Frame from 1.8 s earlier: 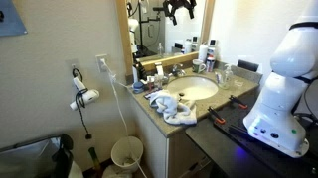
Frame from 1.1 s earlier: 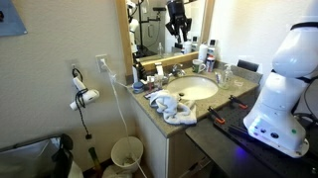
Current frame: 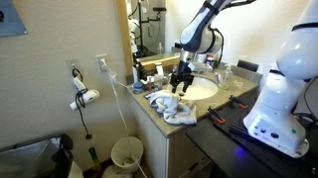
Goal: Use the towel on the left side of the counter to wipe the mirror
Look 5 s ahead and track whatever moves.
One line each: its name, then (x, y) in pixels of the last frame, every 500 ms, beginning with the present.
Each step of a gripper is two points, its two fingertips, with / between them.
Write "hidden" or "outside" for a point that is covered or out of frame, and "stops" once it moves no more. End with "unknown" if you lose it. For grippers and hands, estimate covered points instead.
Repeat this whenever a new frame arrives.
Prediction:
white towel: (172, 108) (172, 108) (173, 107) (173, 106) (173, 105) (175, 89) (174, 75) (167, 63) (157, 46) (150, 26) (154, 23)
small whitish bottle: hidden hidden hidden hidden hidden hidden (197, 70) (199, 82) (188, 93) (176, 94) (175, 94)
gripper: (184, 92)/(174, 93) (180, 96)/(170, 98) (178, 102)/(169, 106) (171, 108)/(165, 110) (170, 101)/(168, 102) (173, 83)/(171, 84) (174, 70)/(172, 70) (168, 57)/(166, 57) (158, 40)/(156, 40) (151, 12)/(149, 12) (155, 12)/(152, 12)

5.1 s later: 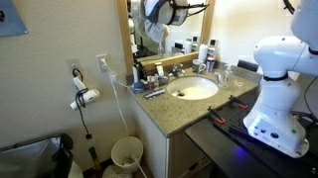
white towel: (154, 23) (153, 26) (148, 27) (149, 27) (159, 25) (149, 32) (135, 44) (134, 43) (135, 34) stops
gripper: (155, 12)/(153, 12) (154, 19)/(151, 19) (141, 19)/(139, 19) (149, 21)/(147, 21) (163, 19)/(161, 19) (152, 26)/(150, 26) (132, 40)/(130, 41) (135, 37)/(133, 37) (135, 27)/(133, 27) (137, 30)/(135, 30) (139, 39)/(137, 39)

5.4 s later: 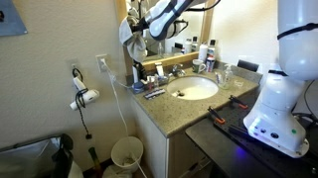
white towel: (133, 38) (131, 28) (134, 20) (140, 17) (143, 20) (147, 32) (151, 46) (152, 53) (152, 48) (153, 40) (154, 33)
gripper: (134, 34)/(132, 33) (133, 23)/(131, 23) (134, 12)/(132, 11) (144, 8)/(142, 8) (146, 11)/(144, 11) (151, 25)/(149, 25) (154, 42)/(152, 42) (155, 49)/(153, 49) (153, 41)/(151, 41) (150, 23)/(148, 23) (157, 23)/(154, 23)

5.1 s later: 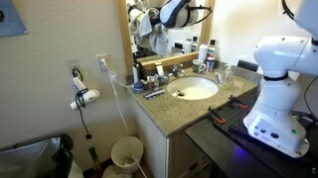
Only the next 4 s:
white towel: (154, 32) (156, 40) (166, 46) (183, 58) (186, 82) (181, 97) (179, 105) (176, 113) (176, 112)
gripper: (157, 25)/(155, 25) (156, 36)/(153, 36) (167, 41)/(165, 40) (183, 50)/(181, 50) (188, 76)/(186, 75) (183, 91)/(181, 91) (180, 99)/(178, 99) (180, 91)/(172, 92) (174, 68)/(164, 67)

